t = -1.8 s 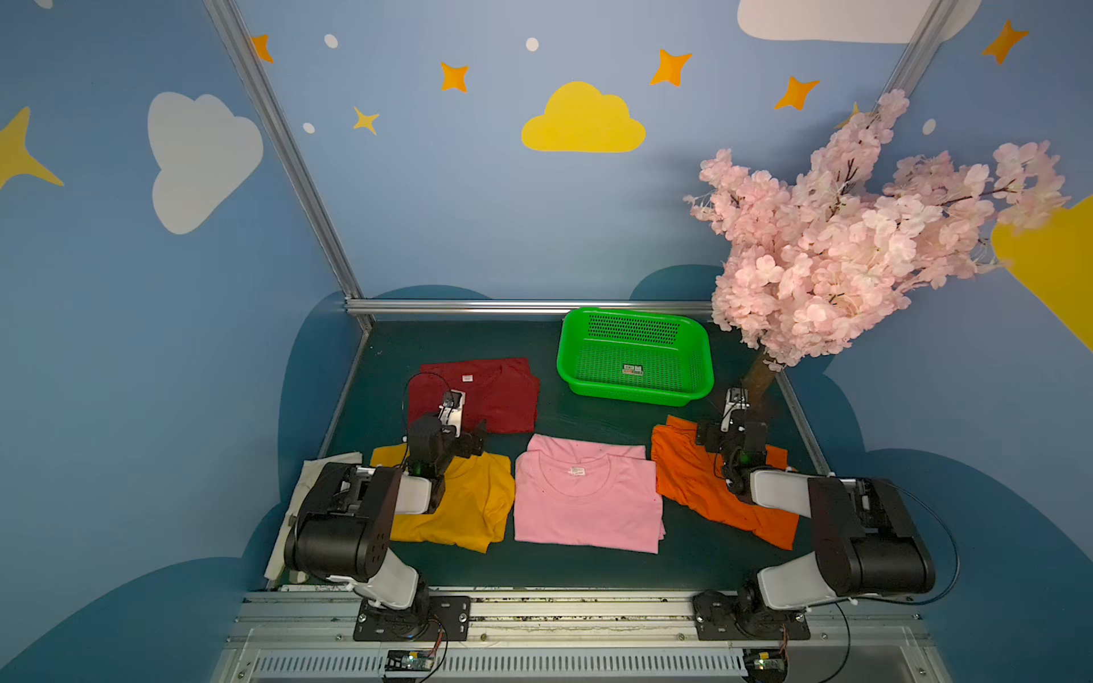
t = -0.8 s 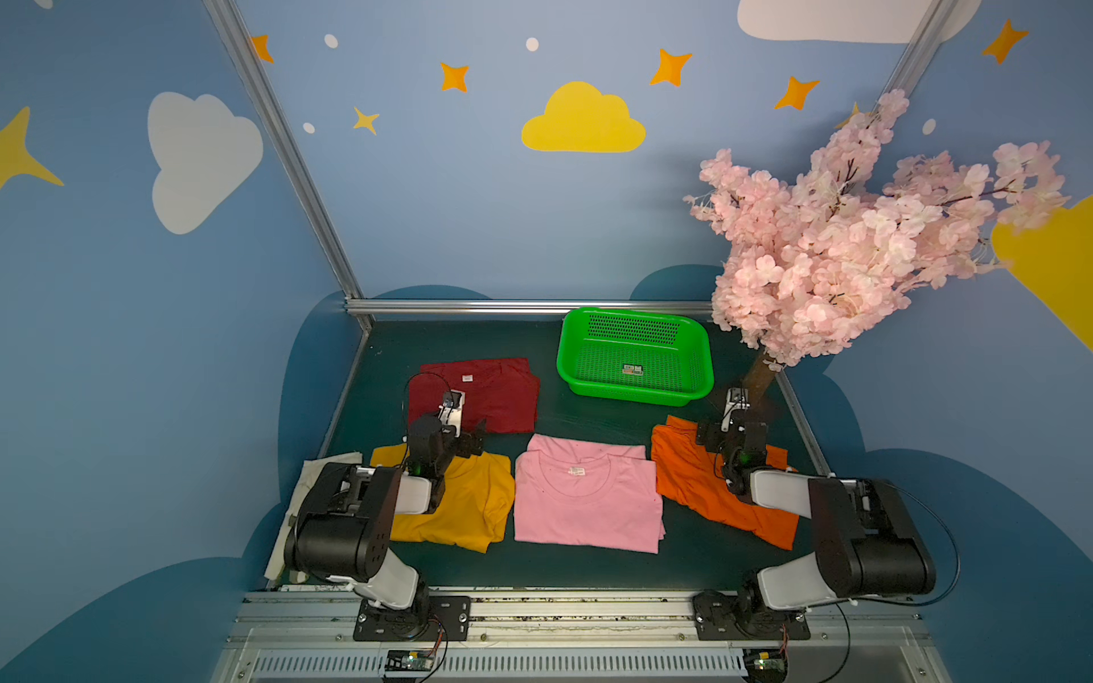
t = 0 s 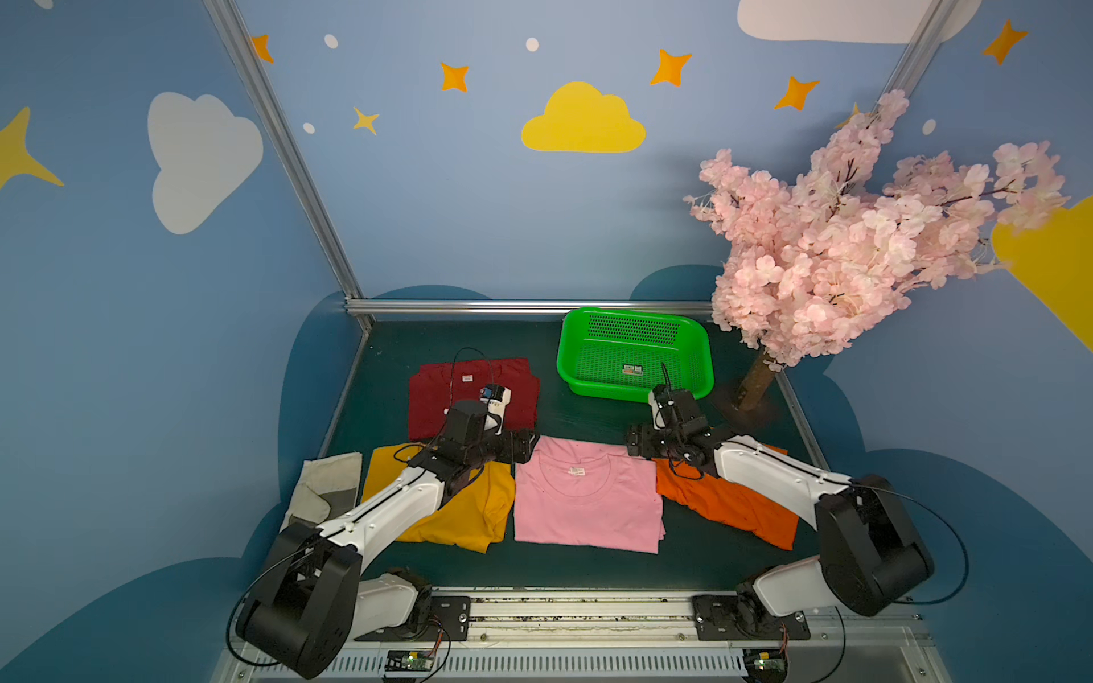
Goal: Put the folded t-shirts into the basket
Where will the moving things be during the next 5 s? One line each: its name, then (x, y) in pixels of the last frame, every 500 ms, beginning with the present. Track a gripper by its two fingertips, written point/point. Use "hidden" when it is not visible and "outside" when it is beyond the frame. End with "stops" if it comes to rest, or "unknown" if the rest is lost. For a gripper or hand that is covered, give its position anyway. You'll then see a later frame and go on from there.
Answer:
pink folded t-shirt: (587, 493) (587, 493) (598, 487) (601, 485) (601, 485) (601, 485) (597, 486) (588, 490) (586, 490) (589, 490) (601, 429)
orange folded t-shirt: (726, 483) (742, 489) stops
robot's left gripper: (504, 427)/(537, 433) (532, 472)/(564, 482) (557, 458)/(587, 471) (548, 435)/(578, 448) (535, 442)/(564, 450) (552, 422)/(579, 432) (561, 434)/(568, 437) (539, 452)/(540, 453) (538, 455)/(539, 455) (538, 458)/(539, 458) (545, 411)/(547, 412)
robot's right gripper: (627, 437)/(660, 439) (651, 449)/(677, 460) (657, 465)/(687, 473) (624, 424)/(656, 420) (599, 398)/(628, 391) (629, 455)/(659, 448) (632, 460)/(663, 455) (631, 463)/(662, 458) (630, 465)/(643, 463) (633, 456)/(635, 456) (649, 407)/(650, 407)

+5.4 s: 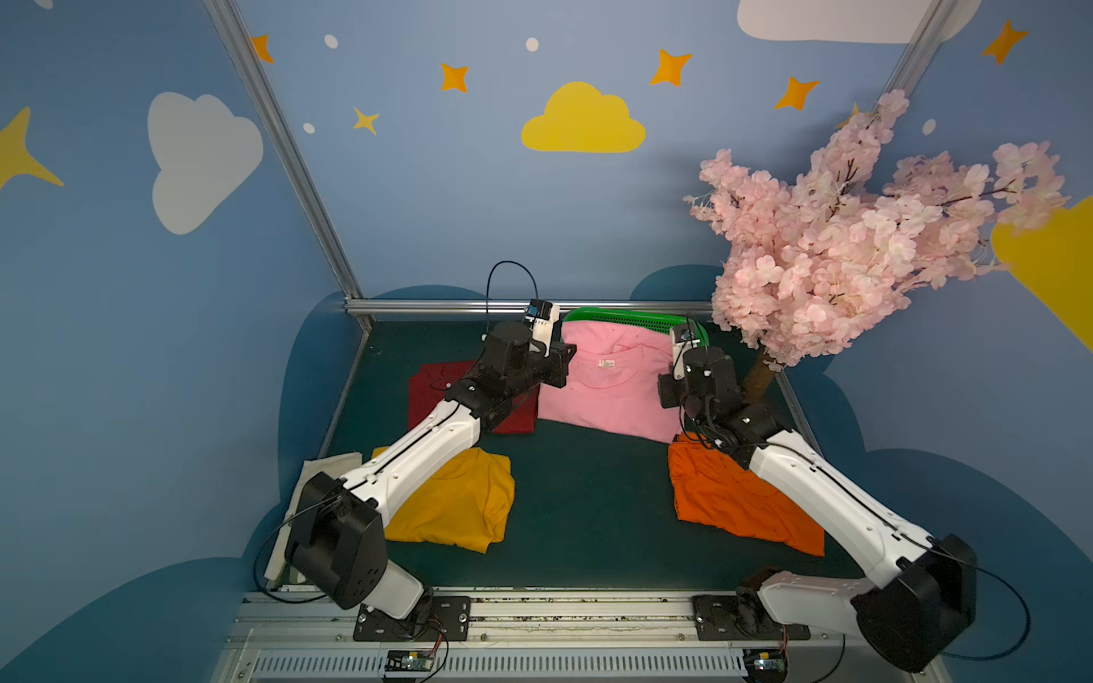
pink folded t-shirt: (610, 379) (623, 349) (635, 347) (634, 353) (632, 357) (632, 359) stops
orange folded t-shirt: (745, 492) (745, 492) (745, 492) (745, 492) (745, 492) (745, 492) (745, 492) (745, 492) (745, 492) (745, 492) (711, 492)
robot's left gripper: (570, 346)/(571, 346) (602, 304)/(603, 304) (610, 312)/(611, 313) (601, 327)/(602, 327) (592, 326)/(604, 331) (580, 327)/(604, 338) (516, 363)/(543, 365) (498, 402)/(525, 401) (495, 416)/(522, 414) (512, 427)/(542, 430) (523, 433)/(552, 436)
robot's right gripper: (673, 365)/(675, 365) (680, 327)/(682, 327) (682, 323)/(684, 323) (673, 331)/(675, 330) (673, 339)/(678, 336) (663, 349)/(680, 338) (604, 353)/(623, 342) (564, 366)/(579, 359) (571, 376)/(587, 368) (649, 459)/(677, 453) (671, 490)/(681, 490)

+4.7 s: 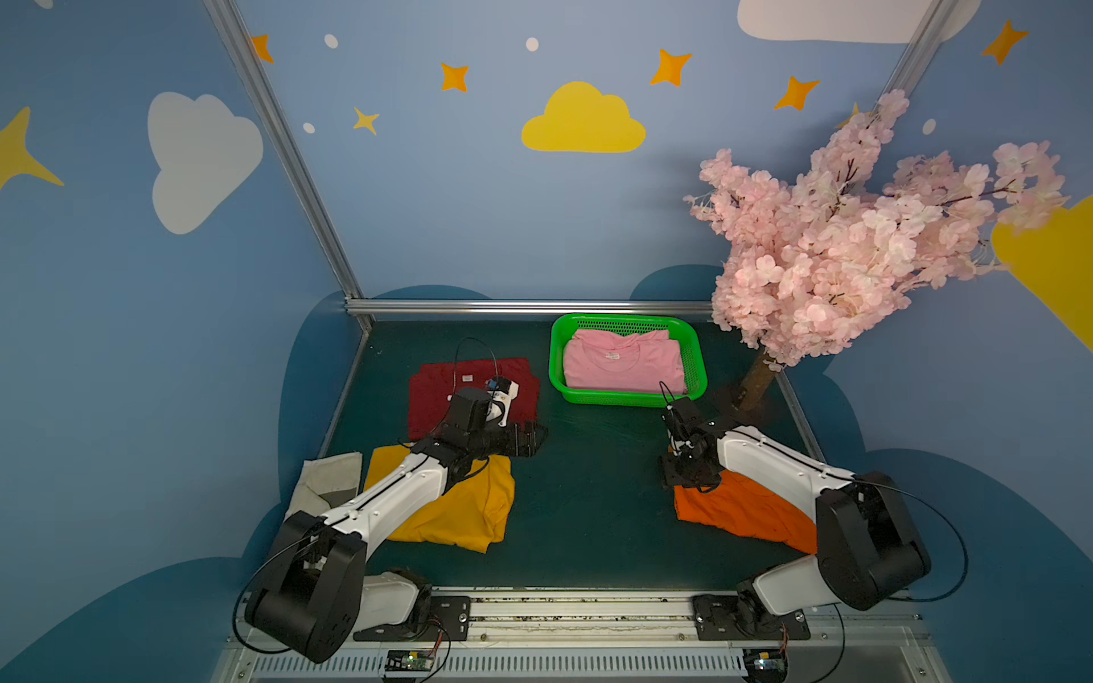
orange folded t-shirt: (745, 492) (688, 493) (645, 493) (630, 492) (630, 492) (628, 492) (625, 480) (622, 449) (618, 418) (620, 372) (619, 343)
robot's left gripper: (518, 428)/(547, 432) (522, 432)/(551, 436) (506, 452)/(535, 454) (543, 465)/(573, 472) (564, 460)/(591, 468) (574, 460)/(586, 463) (571, 468)/(572, 468) (569, 442)/(570, 443) (566, 406)/(567, 406) (567, 352)/(568, 352) (582, 317)/(583, 317)
robot's right gripper: (666, 481)/(693, 479) (666, 491)/(668, 491) (562, 489)/(579, 484) (659, 451)/(688, 458) (669, 461)/(696, 470) (667, 464)/(671, 465) (668, 460)/(669, 460) (670, 439)/(670, 439) (677, 398)/(678, 398) (679, 354)/(680, 354) (672, 317)/(673, 317)

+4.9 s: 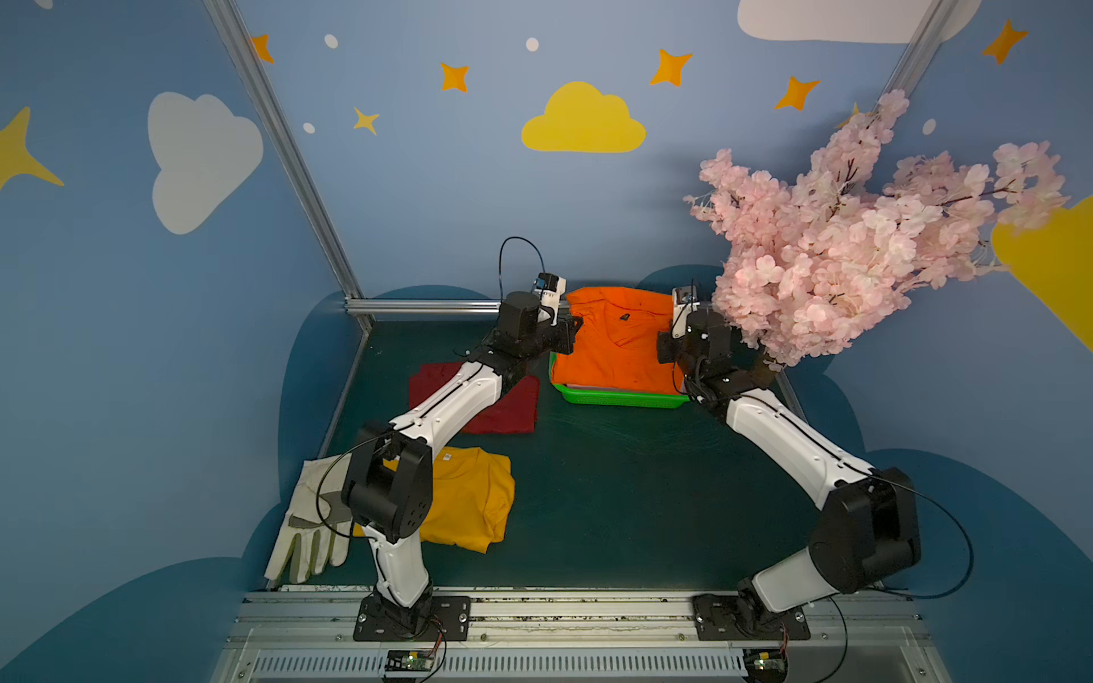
yellow folded t-shirt: (435, 495) (435, 495) (435, 495) (435, 495) (435, 495) (435, 495) (435, 495) (445, 495) (521, 499) (569, 502) (569, 502)
robot's left gripper: (578, 318)/(579, 319) (589, 325)/(590, 325) (590, 334)/(591, 334) (590, 337)/(592, 338) (575, 328)/(594, 335) (518, 346)/(543, 351) (480, 434)/(506, 435) (479, 504)/(510, 504) (586, 502)/(616, 506) (540, 471)/(571, 472) (497, 463)/(527, 461)
robot's right gripper: (673, 322)/(674, 322) (673, 314)/(673, 314) (675, 323)/(676, 323) (668, 340)/(668, 340) (665, 339)/(681, 334) (626, 345)/(646, 335) (571, 413)/(594, 397) (589, 459)/(613, 448) (643, 460)/(669, 462) (626, 472)/(651, 476) (619, 484)/(643, 486)

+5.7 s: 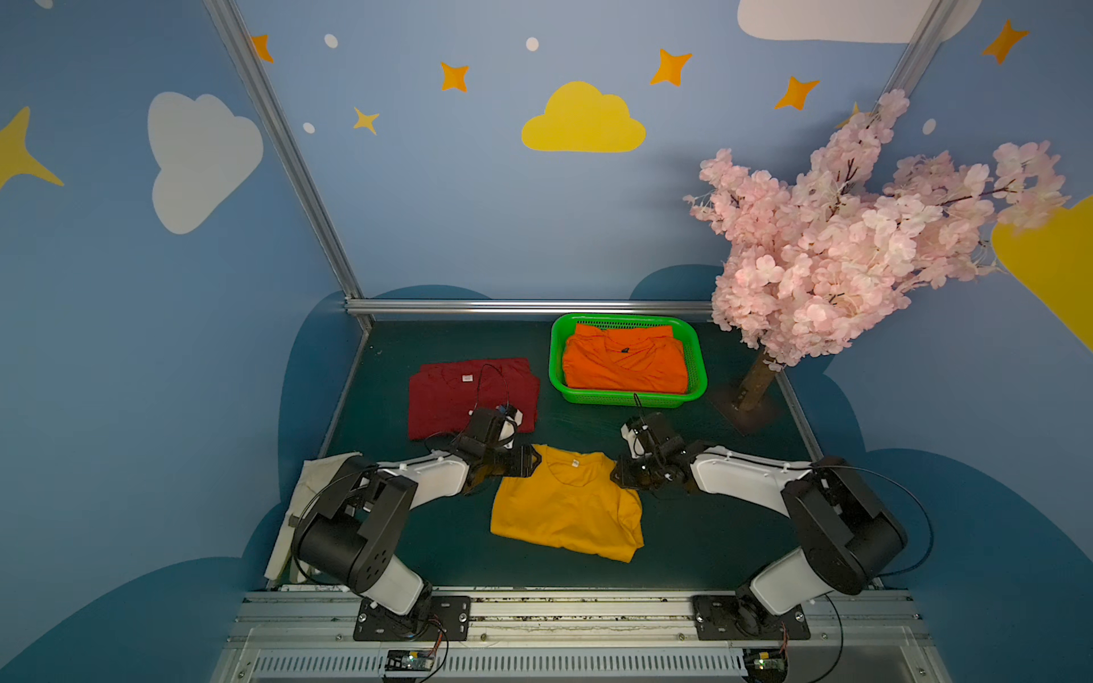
yellow folded t-shirt: (569, 502) (572, 502) (575, 502) (577, 502) (579, 490) (589, 448) (601, 399) (613, 350) (616, 353) stops
robot's left gripper: (521, 459)/(541, 460) (512, 459)/(534, 461) (508, 458)/(536, 463) (528, 460)/(537, 461) (525, 459)/(526, 459) (525, 431)/(525, 432) (542, 362)/(543, 362) (576, 315)/(576, 315) (589, 326)/(590, 326) stops
robot's right gripper: (611, 478)/(619, 478) (615, 477)/(617, 477) (623, 477)/(625, 477) (622, 476)/(624, 476) (625, 457)/(627, 457) (633, 430)/(635, 429) (653, 364)/(655, 363) (664, 321)/(666, 320) (677, 320)/(679, 319) (668, 331)/(670, 330) (663, 334)/(664, 333)

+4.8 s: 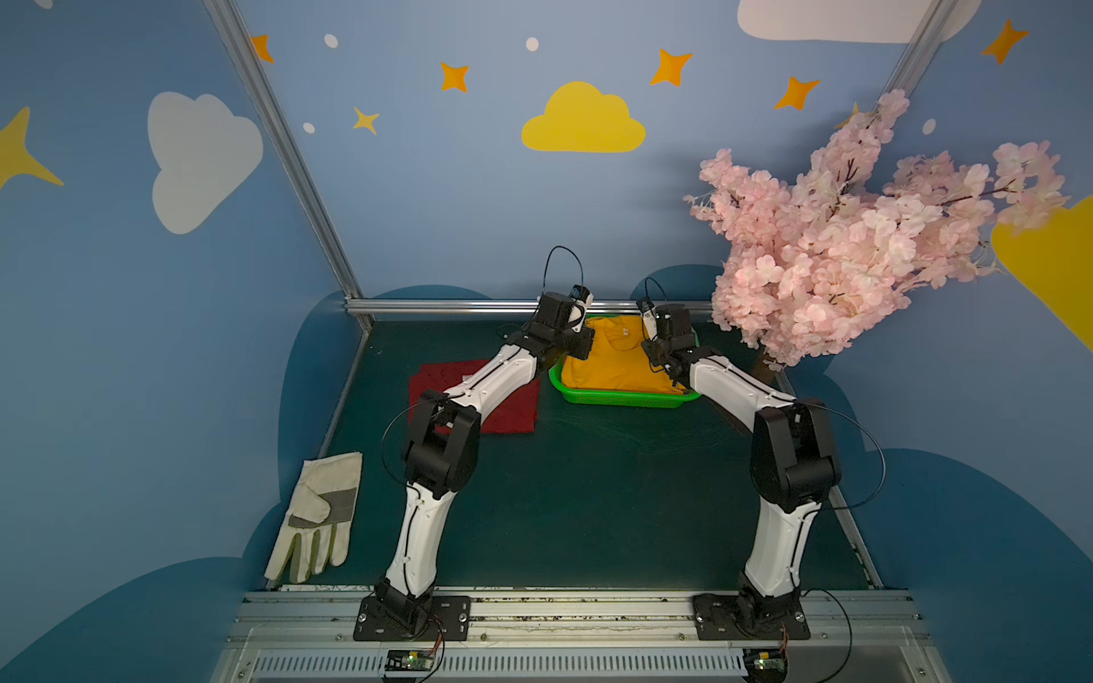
dark red folded t-shirt: (473, 398) (473, 398) (473, 398) (473, 398) (480, 406) (512, 448) (545, 490) stops
robot's left gripper: (588, 331)/(589, 332) (581, 324)/(594, 329) (558, 335)/(581, 345) (481, 377)/(507, 377) (484, 410)/(510, 410) (510, 462)/(537, 465) (553, 485)/(582, 493) (466, 464)/(497, 458) (469, 468)/(498, 462) (488, 459)/(498, 457) (502, 464)/(503, 463)
robot's right gripper: (663, 334)/(665, 333) (659, 333)/(670, 326) (657, 344)/(674, 335) (602, 354)/(620, 340) (584, 398)/(607, 382) (614, 439)/(640, 430) (626, 463)/(652, 462) (589, 455)/(611, 452) (587, 462)/(601, 459) (587, 460)/(589, 459) (596, 453)/(598, 452)

